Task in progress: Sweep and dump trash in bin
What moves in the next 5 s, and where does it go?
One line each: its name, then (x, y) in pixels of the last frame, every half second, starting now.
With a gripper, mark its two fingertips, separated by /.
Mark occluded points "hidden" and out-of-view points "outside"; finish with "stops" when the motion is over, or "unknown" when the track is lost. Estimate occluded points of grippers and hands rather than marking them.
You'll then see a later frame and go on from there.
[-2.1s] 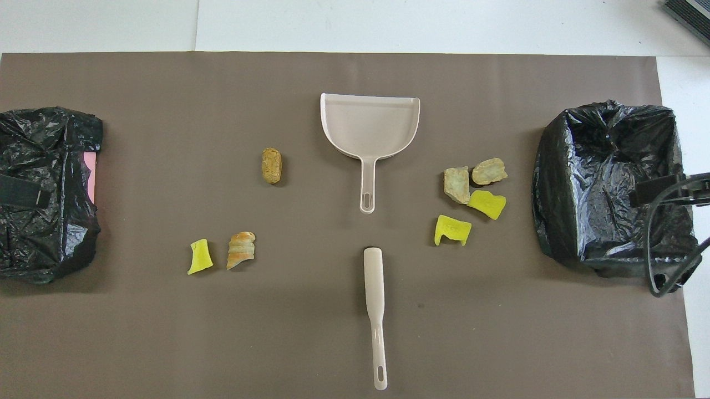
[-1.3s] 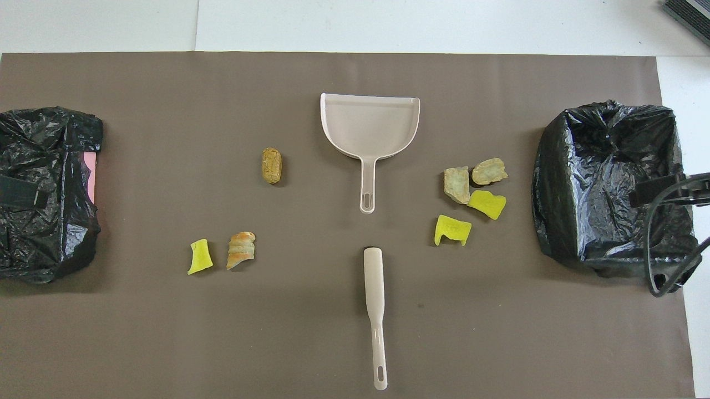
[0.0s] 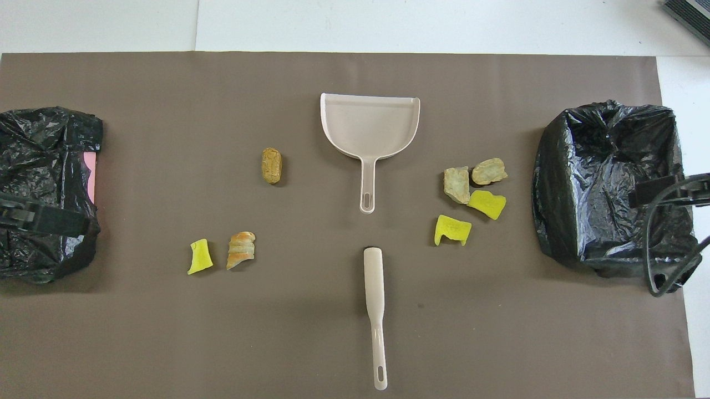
beige hand brush: (376, 314) (376, 314) (376, 314) (376, 314) (376, 314) (376, 314) (376, 314) (375, 314) (373, 315) (345, 313) (275, 300)
robot's left gripper: (81, 226)/(13, 214) (179, 263)/(119, 243) (292, 291)/(237, 279) (359, 324)/(310, 316) (389, 332)/(345, 327) (392, 347)/(351, 342) (393, 349)/(361, 346) (383, 351)/(367, 350) (381, 354)/(367, 352) (356, 354)/(344, 354) (284, 338)/(270, 341)
robot's right gripper: (695, 198)/(634, 200) (694, 199)/(633, 200) (679, 195)/(620, 197) (605, 165)/(553, 172) (516, 161)/(471, 164) (486, 160)/(441, 161) (467, 169)/(424, 168) (467, 165)/(424, 165) (466, 165)/(423, 165) (462, 165)/(420, 165) (444, 167)/(402, 163)

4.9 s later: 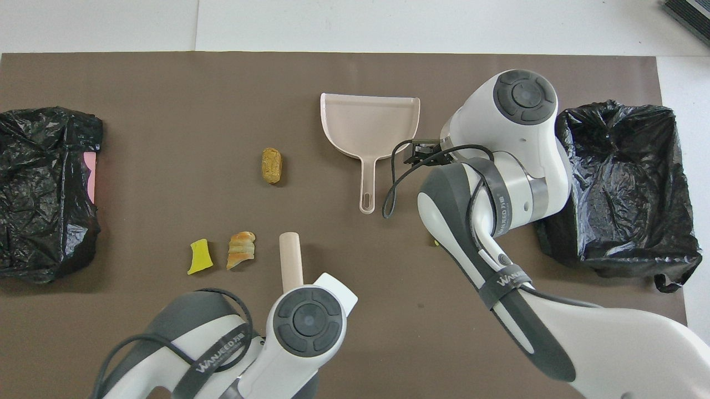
beige dustpan: (369, 133) (369, 133) (370, 133) (371, 133) (364, 135) (376, 151) (373, 183) (364, 200) (358, 205) stops
beige hand brush: (294, 303) (223, 293) (187, 309) (201, 307) (240, 292) (258, 282) (239, 280) (235, 277) (251, 268) (281, 260) (295, 231)
small yellow sponge wedge: (200, 256) hidden (200, 256) (202, 254) (230, 238) (258, 224) (256, 224) (255, 224) (265, 223) (296, 219) (325, 209)
striped croissant piece: (241, 249) (241, 249) (241, 249) (242, 249) (255, 246) (279, 239) (281, 238) (281, 238) (287, 240) (309, 241) (337, 235)
robot's left gripper: (305, 343)/(292, 345) (244, 326)/(230, 332) (211, 340)/(200, 349) (229, 330)/(219, 339) (267, 320)/(256, 326) (277, 311)/(265, 316) (249, 316)/(236, 318) (246, 311)/(233, 313) (259, 299)/(247, 302) (304, 296)/(292, 298) (324, 281)/(312, 281)
robot's right gripper: (457, 166)/(414, 162) (402, 170)/(361, 166) (389, 172)/(349, 169) (376, 176)/(363, 174) (381, 175)/(368, 177) (424, 181)/(413, 190) (428, 194)/(422, 207) (422, 202)/(418, 215) (413, 205)/(410, 219) stops

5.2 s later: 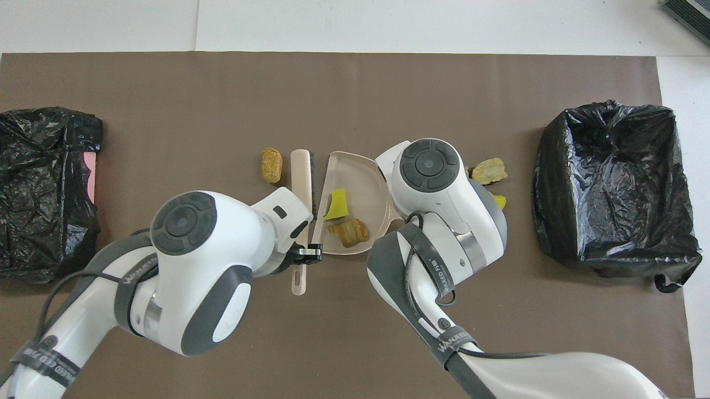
beige dustpan: (358, 205) (359, 204) (359, 204) (359, 204) (359, 204) (359, 204) (359, 204) (373, 194) (421, 166) (511, 152) (625, 169)
beige hand brush: (301, 217) (250, 176) (230, 175) (249, 201) (284, 226) (287, 228) (271, 223) (266, 229) (285, 258) (317, 308) (340, 360)
brown oval bread nugget: (272, 165) (272, 165) (272, 165) (294, 178) (325, 196) (335, 202) (335, 202) (347, 191) (393, 160) (481, 144) (596, 160)
small yellow sponge wedge: (337, 204) (337, 202) (337, 202) (337, 202) (344, 205) (351, 208) (351, 208) (363, 198) (409, 169) (499, 156) (615, 174)
striped croissant piece: (349, 232) (348, 229) (348, 229) (348, 229) (350, 231) (352, 233) (352, 233) (363, 222) (405, 195) (490, 185) (603, 204)
robot's left gripper: (306, 257)/(294, 257) (246, 216)/(234, 213) (210, 205)/(198, 201) (228, 238)/(217, 234) (279, 266)/(269, 261) (280, 266)/(270, 261) (262, 256)/(250, 254) (270, 263)/(258, 263) (282, 285)/(270, 285) (329, 350)/(317, 351) outside
robot's right gripper: (414, 206)/(411, 220) (414, 207)/(410, 221) (414, 208)/(410, 221) (414, 209)/(410, 222) (414, 209)/(410, 222) (414, 209)/(411, 222) (415, 209)/(411, 223) (419, 207)/(415, 220) (472, 177)/(466, 191) (584, 169)/(576, 183) (707, 191)/(700, 206)

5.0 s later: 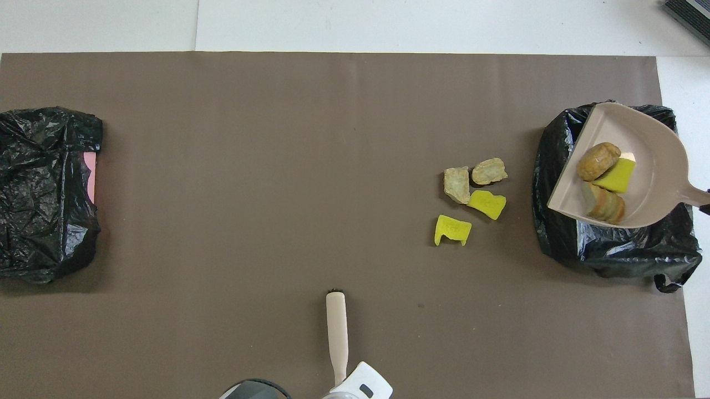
beige dustpan: (627, 170) (670, 194) (662, 200) (669, 204) (683, 201) (665, 188) (567, 167) (430, 147) (367, 146) (347, 145) (337, 146)
brown oval bread nugget: (598, 161) (644, 189) (623, 198) (600, 200) (600, 206) (602, 205) hidden hidden (602, 205) stops
small yellow sponge wedge: (617, 174) (666, 199) (646, 202) (639, 207) (630, 203) (637, 196) (637, 196) hidden (637, 196) stops
striped croissant piece: (605, 204) (657, 227) (632, 233) (627, 241) (630, 240) (632, 238) (632, 238) hidden (632, 238) stops
robot's left gripper: outside outside outside (365, 387)/(325, 388) (354, 279)/(308, 278) (246, 195)/(192, 190) (111, 171)/(44, 162) (46, 174)/outside (45, 180)/outside stops
robot's right gripper: (709, 192)/(702, 206) outside outside outside outside outside (659, 172)/(653, 190) (474, 183)/(462, 194) (390, 193)/(376, 196) (347, 192)/(333, 192) (345, 190)/(332, 189)

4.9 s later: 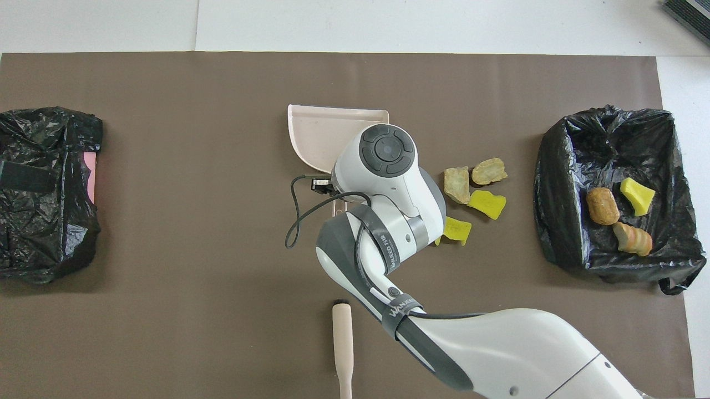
beige dustpan: (337, 145) (336, 146) (336, 146) (336, 146) (336, 146) (336, 146) (336, 146) (336, 146) (334, 143) (327, 144) (327, 170)
beige hand brush: (344, 367) (344, 367) (344, 367) (344, 367) (344, 367) (344, 367) (345, 367) (352, 369) (385, 359) (414, 336) (474, 265)
robot's left gripper: (46, 183)/outside (46, 184)/outside (52, 184)/outside (135, 174)/(73, 158) (263, 177)/(214, 163) (329, 181)/(286, 173) (352, 191)/(311, 186) (348, 190)/(314, 187) (337, 185)/(324, 184) (306, 192)/(293, 186) (284, 200)/(276, 189)
robot's right gripper: (346, 192)/(332, 191) (353, 192)/(318, 190) (372, 235)/(324, 237) (370, 337)/(323, 346) (367, 382)/(324, 391) (370, 387)/(329, 396) (356, 390)/(343, 392) (364, 393)/(352, 395) (397, 387)/(385, 390) (429, 363)/(416, 367) (481, 276)/(468, 279)

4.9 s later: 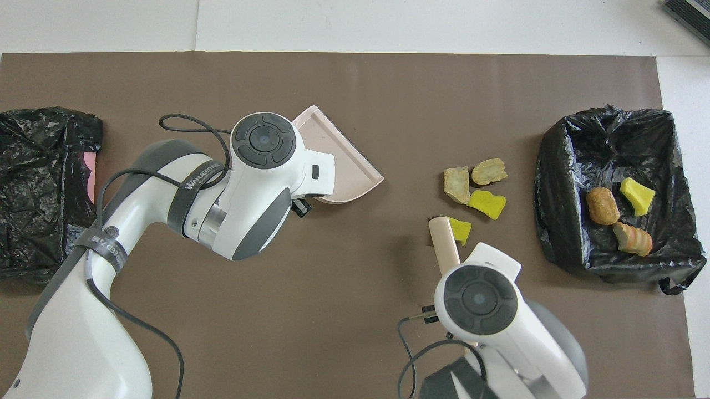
beige dustpan: (324, 162) (335, 193) (354, 221) (357, 228) (357, 228) (355, 228) (351, 226) (337, 214) (300, 193) (190, 167) (65, 158)
beige hand brush: (458, 289) (515, 202) (520, 195) (491, 210) (435, 224) (405, 232) (420, 240) (416, 277) (394, 311) (375, 320) (372, 324)
pale angular bread chunk: (456, 184) (456, 184) (456, 184) (444, 186) (393, 196) (354, 202) (344, 201) (330, 190) (292, 167) (184, 140) (46, 134)
pale rounded bread chunk: (489, 171) (489, 171) (489, 171) (470, 182) (415, 196) (378, 206) (371, 206) (358, 194) (321, 172) (215, 145) (82, 136)
lobed yellow sponge piece: (487, 204) (487, 204) (487, 204) (466, 209) (407, 227) (373, 237) (369, 234) (357, 221) (319, 200) (213, 176) (85, 168)
notched yellow sponge piece: (453, 229) (453, 229) (453, 229) (447, 231) (387, 252) (359, 255) (354, 250) (341, 238) (303, 218) (196, 195) (68, 190)
robot's left gripper: (289, 198)/(279, 188) (287, 218)/(281, 205) (307, 250)/(302, 237) (307, 255)/(302, 241) (305, 257)/(300, 244) (303, 256)/(298, 243) (300, 254)/(295, 241) (291, 245)/(286, 232) (244, 222)/(239, 209) (122, 198)/(116, 183) outside
robot's right gripper: (465, 310)/(453, 313) (527, 210)/(515, 211) (529, 205)/(518, 208) (504, 222)/(493, 225) (445, 238)/(435, 240) (403, 251)/(393, 252) (436, 251)/(425, 253) (414, 302)/(401, 302) (405, 334)/(392, 335) (379, 344)/(367, 345) (377, 346)/(366, 346)

